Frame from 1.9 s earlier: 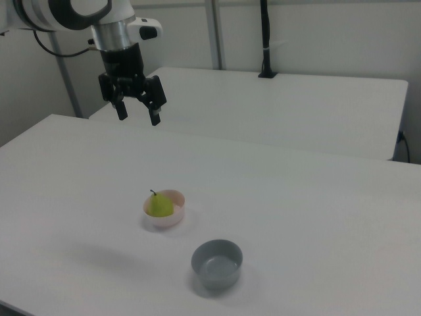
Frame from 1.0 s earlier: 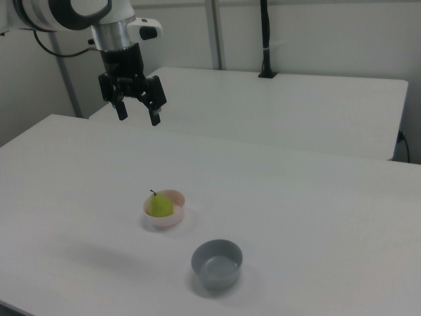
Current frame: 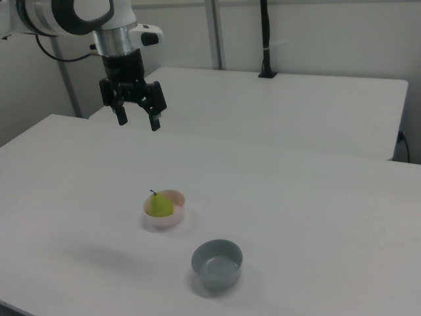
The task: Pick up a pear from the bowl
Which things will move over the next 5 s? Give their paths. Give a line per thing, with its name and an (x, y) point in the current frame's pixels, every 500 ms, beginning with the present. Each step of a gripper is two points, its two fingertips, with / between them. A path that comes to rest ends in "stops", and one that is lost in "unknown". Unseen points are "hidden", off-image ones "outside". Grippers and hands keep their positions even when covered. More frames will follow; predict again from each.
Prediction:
gripper: (156, 129)/(126, 124) (158, 131)/(128, 127) (162, 135)/(133, 131) (164, 147)/(135, 145) (165, 164)/(135, 163) (166, 183)/(138, 183) (168, 194)/(143, 193) (167, 200)/(145, 200) (169, 202)/(148, 202) stops

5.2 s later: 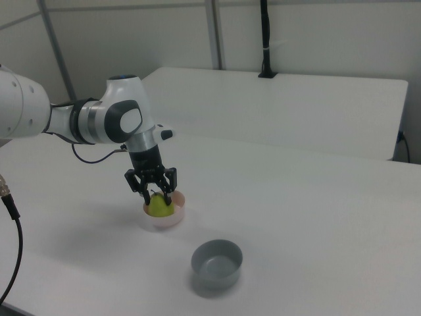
green pear: (161, 207) (160, 198) (159, 189) (164, 181) (181, 176) (186, 176) (192, 177) (198, 178) (210, 188) (223, 198) (228, 208)
gripper: (168, 204)/(150, 204) (169, 203)/(150, 203) (169, 192)/(151, 192) (167, 172)/(148, 172) (191, 172)/(172, 171) (204, 171)/(185, 170) (205, 171)/(185, 170) (207, 173)/(187, 172) (221, 182)/(202, 180) (231, 193)/(212, 192) (238, 207)/(219, 206)

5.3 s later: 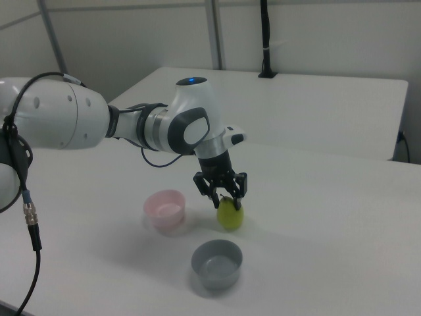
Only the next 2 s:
gripper: (239, 208)/(220, 207) (245, 199)/(216, 198) (208, 161)/(180, 161) (148, 136)/(120, 135) (136, 133)/(108, 130)

